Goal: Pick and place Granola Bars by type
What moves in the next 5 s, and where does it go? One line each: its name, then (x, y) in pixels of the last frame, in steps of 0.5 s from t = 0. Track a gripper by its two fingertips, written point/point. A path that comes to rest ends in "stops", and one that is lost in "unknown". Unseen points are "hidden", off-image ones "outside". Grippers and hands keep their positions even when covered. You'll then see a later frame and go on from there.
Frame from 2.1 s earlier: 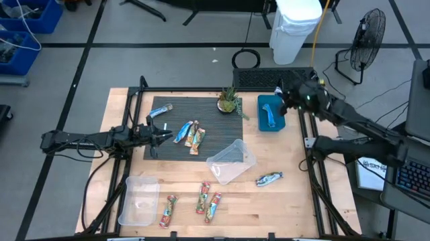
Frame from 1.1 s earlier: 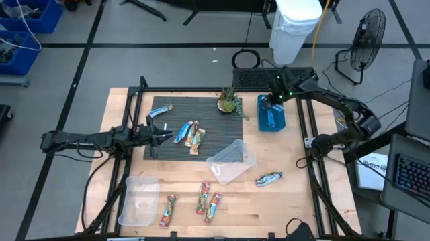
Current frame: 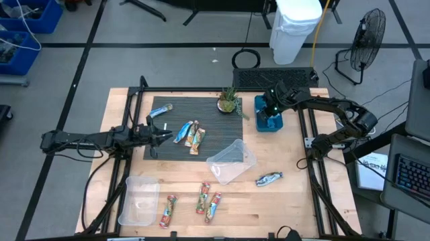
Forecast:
robot's right gripper: (260, 112)/(260, 112) (261, 111)/(263, 109) (259, 105)/(262, 103) (253, 130)/(253, 126) (261, 172)/(258, 168) (264, 182)/(260, 176) (263, 177)/(261, 171) (266, 178)/(266, 172) (275, 177)/(277, 172) stops

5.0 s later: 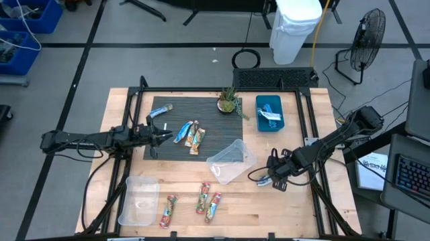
blue and silver granola bar: (269, 179) (269, 179) (269, 179) (269, 178) (269, 178) (268, 178) (266, 173) (265, 171) (255, 154) (255, 122) (261, 116)
robot's right gripper: (276, 176)/(278, 171) (275, 177)/(277, 172) (276, 176)/(277, 174) (277, 176)/(277, 176) (276, 175)/(277, 175) (276, 176)/(276, 176) (273, 169)/(273, 169) (273, 167)/(273, 167) (260, 149)/(260, 149) (264, 118)/(264, 118) (280, 98)/(280, 98)

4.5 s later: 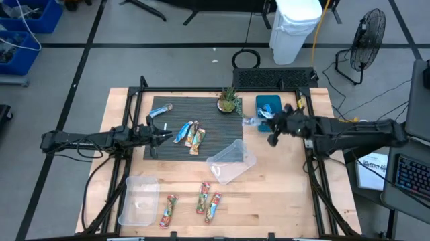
blue and silver granola bar: (255, 122) (261, 116) (267, 109) stops
robot's right gripper: (264, 118)/(264, 118) (280, 98)/(280, 98) (276, 108)/(276, 108) (279, 106)/(279, 106) (277, 106)/(277, 106) (276, 106)/(277, 105) (272, 103)/(276, 101) (253, 110)/(255, 107) (240, 148)/(239, 143) (257, 155)/(256, 150) (266, 159)/(265, 154)

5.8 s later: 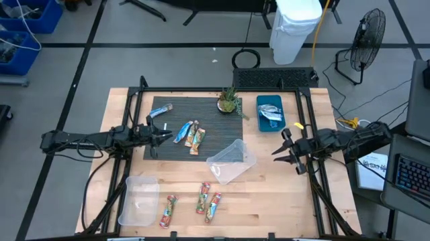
robot's left gripper: (172, 132)/(173, 136) (172, 132)/(173, 136) (172, 132)/(173, 136) (172, 132)/(172, 135) (171, 130)/(171, 133) (171, 130)/(171, 133) (172, 133)/(172, 136) (164, 118)/(166, 120) (157, 114)/(163, 119) (154, 109)/(160, 114) (153, 110)/(160, 114)
robot's right gripper: (275, 157)/(273, 153) (276, 158)/(275, 153) (275, 159)/(273, 155) (274, 161)/(273, 157) (273, 162)/(272, 158) (274, 165)/(272, 161) stops

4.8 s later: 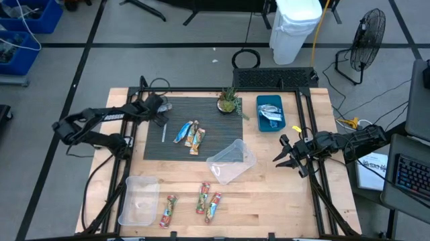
blue and green granola bar: (161, 110) (164, 109) (171, 108) (186, 117) (195, 139) (203, 154) (221, 159) (234, 159) stops
robot's left gripper: (152, 110)/(159, 114) (158, 113)/(161, 115) (166, 111)/(167, 111) (187, 122)/(187, 122) (199, 146)/(199, 146) (206, 158)/(206, 158) (222, 163)/(222, 163) (229, 160)/(229, 160) stops

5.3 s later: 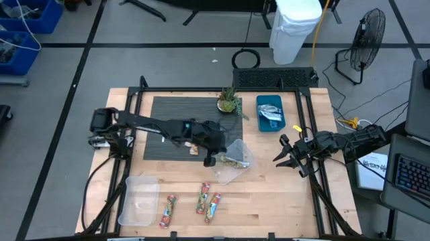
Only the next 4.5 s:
bright blue granola bar: hidden hidden hidden (183, 132) (183, 132) (182, 132) (181, 131) (181, 130) (185, 127) (192, 124)
robot's left gripper: (226, 149)/(226, 151) (206, 127)/(206, 128) (192, 124)/(194, 128) (187, 123)/(191, 128) (185, 122)/(189, 126) (185, 125)/(189, 129) (184, 125)/(188, 129) (185, 128)/(186, 128) (190, 124)/(191, 125) (200, 122)/(200, 122)

